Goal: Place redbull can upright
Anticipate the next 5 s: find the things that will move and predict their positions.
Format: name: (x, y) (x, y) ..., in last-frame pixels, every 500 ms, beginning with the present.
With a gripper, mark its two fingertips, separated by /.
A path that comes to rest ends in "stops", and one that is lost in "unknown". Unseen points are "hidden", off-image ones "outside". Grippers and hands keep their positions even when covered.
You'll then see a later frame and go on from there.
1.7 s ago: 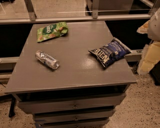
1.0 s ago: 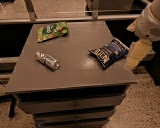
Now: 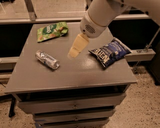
silver and blue Red Bull can: (48, 60) (48, 60) (48, 60) (48, 60) (48, 60) (48, 60) (48, 60) (48, 60) (48, 59) (49, 56) (49, 52)
robot gripper with yellow fingers: (70, 58)/(83, 24) (69, 57)/(83, 24) (65, 57)/(78, 24) (55, 58)/(69, 27) (39, 61)/(56, 32) (34, 63)/(52, 36) (32, 65)/(54, 40) (33, 66)/(55, 45) (38, 64)/(52, 50) (42, 60)/(49, 51) (40, 54)/(48, 45)

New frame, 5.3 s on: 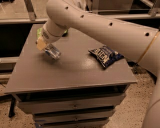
silver and blue Red Bull can: (48, 49) (50, 44) (51, 40) (50, 35) (49, 34) (47, 35) (44, 37) (44, 41) (45, 44) (46, 47) (48, 49)
robot gripper with yellow fingers: (40, 49)/(48, 41) (41, 44)/(48, 36) (42, 38)/(49, 31) (41, 32)/(49, 26) (39, 31)/(48, 24) (38, 32)/(47, 25) (35, 33)/(46, 26) (36, 37)/(46, 31) (37, 40)/(48, 34) (38, 43)/(49, 37) (40, 46)/(50, 40)

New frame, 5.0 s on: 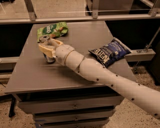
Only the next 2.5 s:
robot gripper with yellow fingers: (40, 46)/(50, 40) (40, 47)/(54, 39) (36, 51)/(61, 38) (42, 53)/(71, 36) (56, 54)/(84, 34) (68, 66)/(94, 41)

